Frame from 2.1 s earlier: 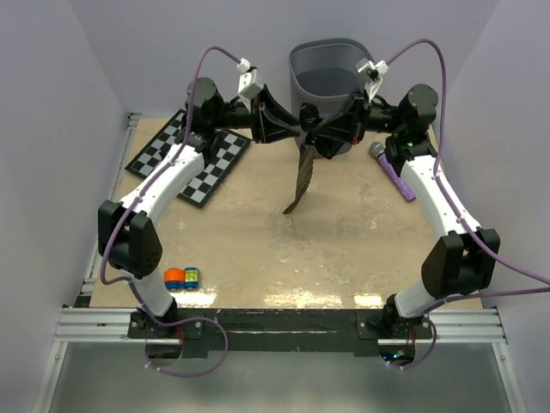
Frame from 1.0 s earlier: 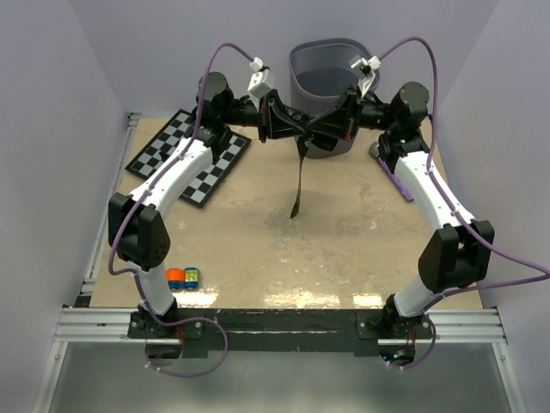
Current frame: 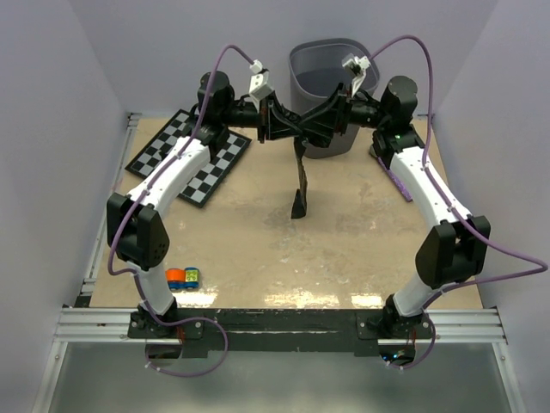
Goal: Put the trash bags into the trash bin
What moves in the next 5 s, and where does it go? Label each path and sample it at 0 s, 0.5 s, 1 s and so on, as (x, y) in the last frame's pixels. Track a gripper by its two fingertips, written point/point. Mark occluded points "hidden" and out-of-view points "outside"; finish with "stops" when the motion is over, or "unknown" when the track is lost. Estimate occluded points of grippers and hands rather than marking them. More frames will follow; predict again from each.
black trash bag: (304, 155) (303, 154) (302, 152) (301, 150) (300, 145) (299, 144) (295, 146) (301, 145) (314, 143) (319, 143) (302, 156)
robot's left gripper: (304, 130)/(304, 131) (302, 130)/(302, 130) (298, 131)/(298, 131) (299, 129)/(299, 129) (298, 129)/(298, 129) (294, 129)/(294, 129) (295, 126)/(295, 126) (295, 126)/(295, 126) (291, 125)/(291, 125) (289, 124)/(289, 124) (284, 120)/(284, 120)
robot's right gripper: (299, 125)/(301, 118) (302, 120)/(302, 120) (326, 110)/(326, 110) (300, 127)/(302, 118) (300, 119)/(300, 119) (321, 105)/(323, 102) (297, 123)/(299, 118) (309, 110)/(309, 110) (322, 103)/(322, 103) (333, 97)/(333, 97) (355, 112)/(363, 113)

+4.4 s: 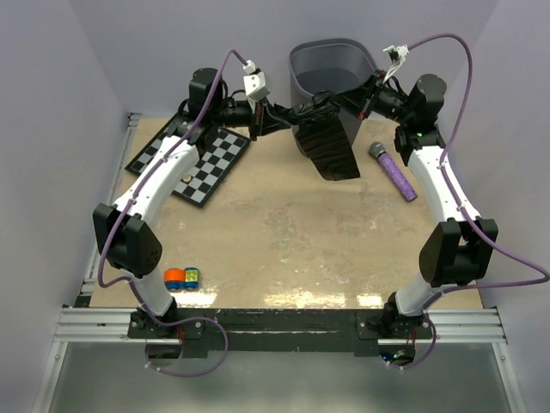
black trash bag: (324, 140) (306, 153) (288, 165) (287, 166) (285, 168) (286, 165) (283, 164) (281, 166) (282, 165) (285, 167) (288, 166)
robot's right gripper: (332, 96)/(332, 96) (347, 110)/(351, 111) (313, 114)/(322, 99) (285, 131)/(289, 115) (284, 132)/(284, 132) (289, 127)/(289, 127) (294, 120)/(294, 120) (301, 125)/(302, 116) (291, 130)/(291, 118) (283, 128)/(283, 128) (290, 127)/(290, 127)

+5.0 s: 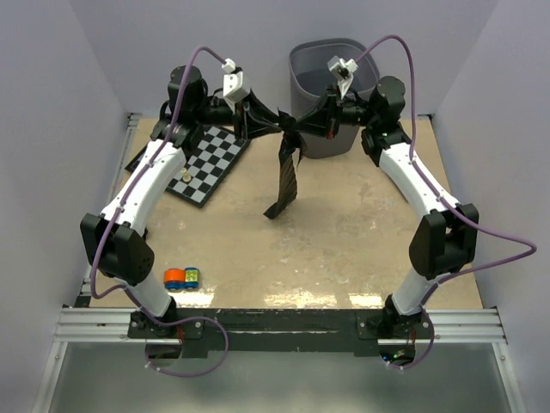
black trash bag: (288, 166) (287, 165) (287, 163) (290, 157) (294, 159) (294, 168) (298, 167) (299, 170) (298, 152) (306, 140) (311, 144)
robot's left gripper: (281, 120)/(281, 128) (291, 118)/(292, 127) (292, 121)/(293, 130) (291, 123)/(291, 123) (278, 114)/(280, 121) (306, 114)/(309, 126) (310, 111)/(311, 118) (311, 119)/(311, 119) (296, 116)/(296, 116) (287, 116)/(287, 116) (286, 118)/(286, 118)
robot's right gripper: (290, 126)/(290, 126) (290, 122)/(290, 121) (291, 120)/(291, 120) (296, 117)/(296, 117) (315, 109)/(315, 109) (311, 110)/(311, 110) (310, 114)/(310, 114) (310, 115)/(310, 115) (320, 117)/(320, 117) (342, 113)/(342, 113) (354, 112)/(354, 112)

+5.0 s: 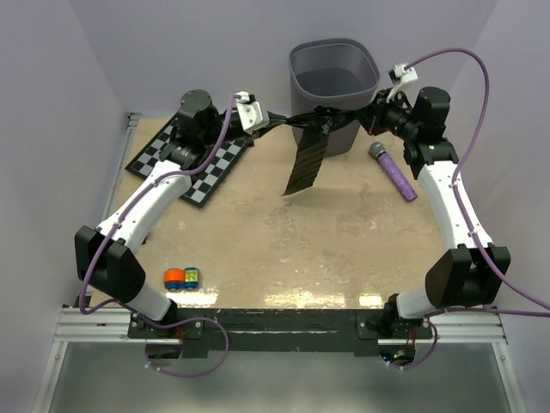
black trash bag: (312, 145) (332, 153) (335, 149) (325, 152) (330, 151) (334, 147) (328, 141) (319, 137) (339, 131) (338, 146) (327, 157)
robot's left gripper: (285, 118)/(285, 118) (279, 120)/(282, 130) (314, 108)/(320, 120) (321, 93)/(330, 107) (320, 94)/(329, 108) (309, 117)/(316, 127) (296, 124)/(296, 124) (283, 117)/(283, 117) (273, 127)/(273, 127) (269, 135)/(269, 135) (283, 119)/(290, 142)
robot's right gripper: (355, 112)/(355, 112) (363, 103)/(363, 103) (340, 101)/(340, 101) (334, 104)/(334, 104) (332, 106)/(332, 106) (335, 105)/(335, 105) (354, 100)/(354, 100) (373, 105)/(373, 105) (395, 104)/(395, 104) (400, 106)/(400, 106) (337, 115)/(337, 115)

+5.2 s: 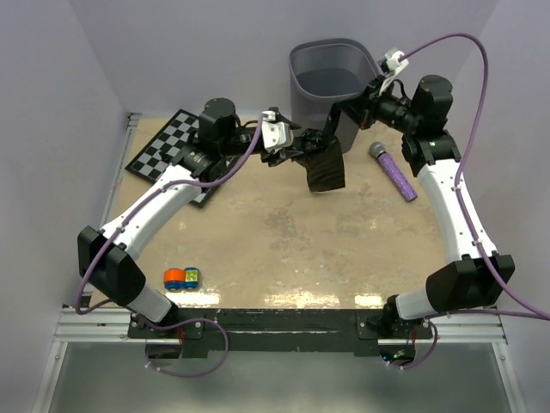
black trash bag: (322, 157) (317, 147) (316, 143) (318, 140) (324, 132) (318, 133) (300, 117) (301, 117) (306, 120) (310, 124) (314, 132)
robot's left gripper: (299, 127)/(303, 150) (267, 143)/(276, 166) (291, 108)/(297, 133) (310, 123)/(311, 147) (316, 119)/(317, 129) (315, 113)/(315, 113) (292, 91)/(292, 91) (289, 84)/(289, 84) (258, 82)/(258, 82) (253, 82)/(262, 93) (306, 88)/(308, 116)
robot's right gripper: (338, 102)/(338, 102) (344, 71)/(344, 71) (328, 88)/(328, 88) (325, 88)/(325, 88) (324, 91)/(324, 91) (329, 90)/(341, 80) (319, 124)/(332, 113) (293, 113)/(297, 109) (329, 108)/(329, 108) (338, 127)/(338, 127) (322, 122)/(322, 122)

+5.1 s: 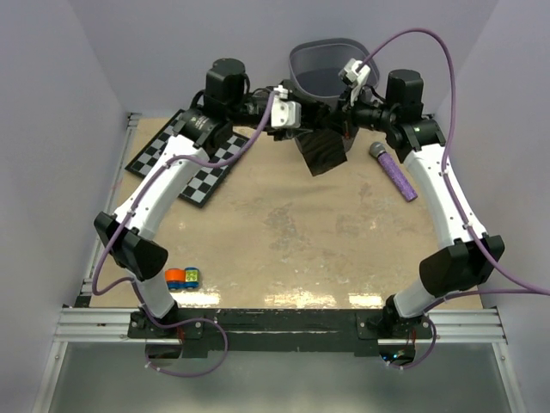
black trash bag: (315, 133) (303, 132) (307, 133) (302, 126) (290, 120) (256, 124) (254, 107) (265, 96) (270, 97) (262, 120) (251, 137)
robot's left gripper: (313, 101)/(312, 128) (309, 94)/(310, 120) (304, 107)/(304, 107) (296, 92)/(296, 92) (260, 81)/(260, 81) (255, 77)/(255, 77) (246, 69)/(246, 69) (230, 70)/(230, 70) (213, 86)/(213, 86) (230, 95)/(230, 95) (243, 103)/(243, 103)
robot's right gripper: (320, 120)/(320, 120) (318, 125)/(318, 125) (322, 127)/(322, 127) (341, 111)/(341, 111) (344, 113)/(364, 103) (269, 113)/(288, 97) (248, 87)/(274, 76) (255, 84)/(276, 76) (296, 85)/(296, 85) (292, 119)/(307, 105) (274, 129)/(284, 109)

